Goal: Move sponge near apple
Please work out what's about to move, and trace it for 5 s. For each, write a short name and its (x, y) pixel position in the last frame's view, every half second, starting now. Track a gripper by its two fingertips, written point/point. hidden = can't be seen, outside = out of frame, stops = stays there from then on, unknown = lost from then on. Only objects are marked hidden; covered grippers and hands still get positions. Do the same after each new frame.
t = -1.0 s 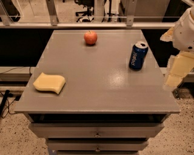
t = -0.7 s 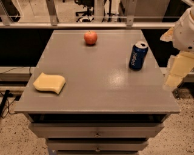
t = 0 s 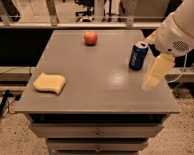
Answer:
yellow sponge: (49, 83) (49, 83) (49, 83) (49, 83) (49, 83) (49, 83) (49, 83) (49, 83) (49, 83) (58, 78) (70, 62)
robot gripper: (146, 88)/(145, 41) (129, 85)/(132, 40) (109, 83)/(116, 42) (88, 81)/(101, 46) (67, 80)/(85, 50) (53, 85)/(74, 57) (43, 91)/(65, 64) (39, 92)/(59, 68) (42, 89)/(54, 74) (52, 82)/(61, 70) (64, 66)/(72, 55)

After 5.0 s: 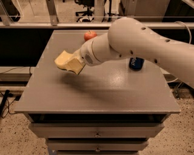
yellow sponge: (70, 62) (72, 61) (76, 55) (82, 52) (87, 51) (90, 50) (93, 50) (95, 51) (97, 51) stops
robot gripper: (64, 66)/(72, 55) (65, 64)/(73, 53) (70, 58)/(78, 48) (75, 54)/(83, 46) (81, 54)/(89, 46) (84, 52)/(92, 45) (85, 52)/(95, 44) (85, 52)/(98, 43) (85, 52)/(100, 43) (79, 54)/(105, 40) (78, 53)/(108, 36)

